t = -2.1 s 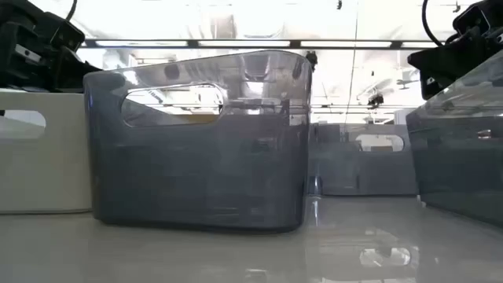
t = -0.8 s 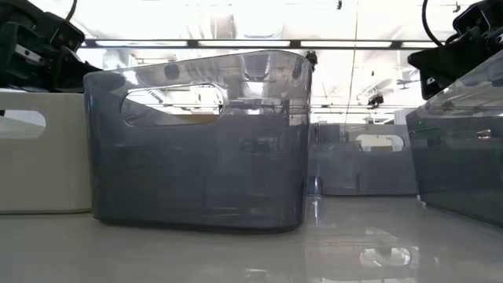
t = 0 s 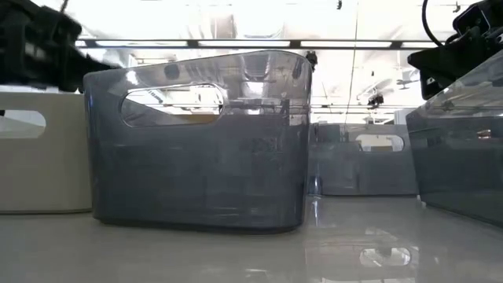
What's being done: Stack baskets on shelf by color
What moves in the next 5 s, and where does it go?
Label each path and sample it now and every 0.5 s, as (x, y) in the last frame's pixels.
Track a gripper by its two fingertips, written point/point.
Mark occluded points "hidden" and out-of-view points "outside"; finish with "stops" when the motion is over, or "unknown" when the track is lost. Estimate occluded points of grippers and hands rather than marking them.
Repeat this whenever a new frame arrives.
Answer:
beige plastic basket: (44, 153) (44, 153) (44, 153) (44, 153) (44, 153) (44, 153) (45, 150) (53, 114) (141, 43) (239, 71) (255, 94)
robot's left gripper: (126, 82)/(125, 82) outside outside (199, 34)/(198, 32) (177, 92)/(172, 88) (60, 65)/(29, 38) (37, 166)/(11, 171) (24, 107)/(24, 107) outside (249, 60)/(249, 60) (263, 100)/(263, 100)

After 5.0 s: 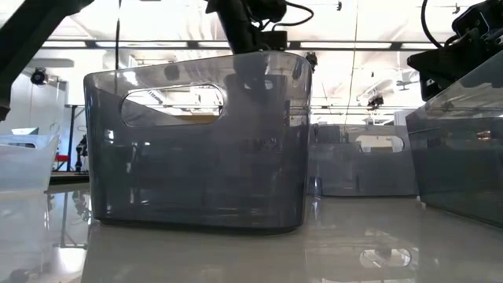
robot's left gripper: (263, 100)/(263, 100) (266, 98)/(266, 99) (264, 72)/(264, 75) (257, 85)/(258, 86) (258, 89)/(258, 89) (258, 90)/(257, 90) (261, 87)/(259, 89) (251, 47)/(250, 47) (215, 21)/(211, 15) (108, 21)/(89, 2) outside

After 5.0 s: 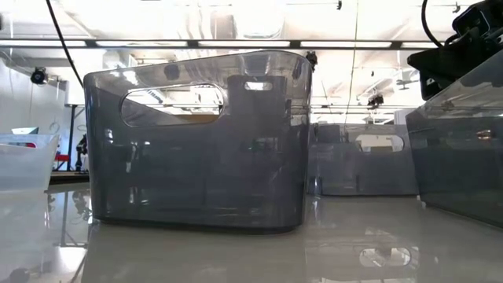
clear plastic basket: (24, 164) (24, 164) (20, 162) (20, 162) (21, 162) (25, 162) (25, 162) (24, 162) (24, 162) (26, 144) (78, 67)

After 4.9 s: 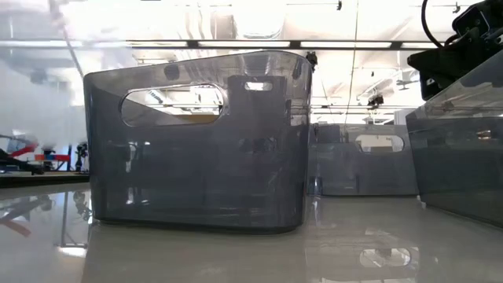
clear plastic basket: (59, 75) (154, 35) (160, 79) (155, 92) (146, 94) (143, 95) stops
robot's left gripper: outside (132, 17)/(132, 17) (156, 72)/(156, 72) (140, 81)/(140, 81) (122, 90)/(122, 90) (131, 84)/(128, 85) (133, 86)/(131, 87) (134, 74)/(133, 76) (146, 29)/(145, 19) outside outside

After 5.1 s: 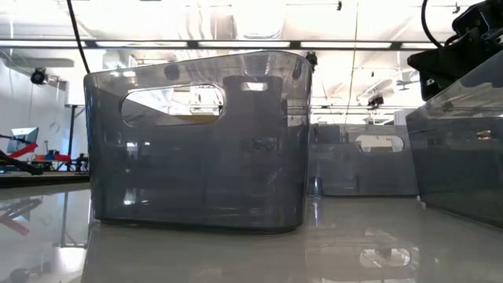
translucent gray basket: (200, 143) (200, 143) (183, 144) (146, 145) (115, 146) (85, 148) (86, 159) stops
robot's left gripper: outside (192, 87)/(168, 71) (175, 98)/(174, 97) (142, 88)/(142, 88) (99, 88)/(99, 88) (82, 123)/(82, 123) (85, 134)/(82, 135) (116, 53)/(106, 39) outside outside outside
robot's right gripper: (411, 60)/(411, 60) (411, 60)/(411, 60) (411, 60)/(411, 60) (411, 60)/(411, 60) (411, 60)/(411, 60) (411, 60)/(411, 60) (411, 60)/(411, 60) (411, 60)/(411, 60) (407, 56)/(407, 56) outside outside

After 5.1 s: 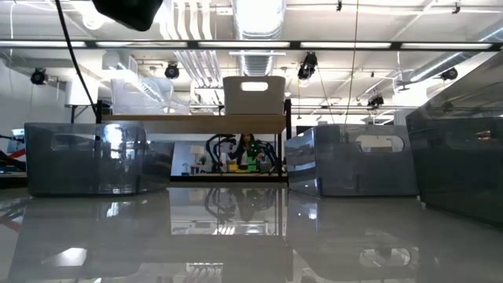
beige plastic basket: hidden hidden hidden hidden hidden (310, 12) (257, 35) (259, 52) (261, 67) (257, 78) (254, 90)
robot's right gripper: outside outside outside outside outside outside (276, 29)/(276, 29) (276, 41)/(276, 41) (276, 38)/(276, 38) (274, 40)/(274, 42) (289, 12)/(287, 17)

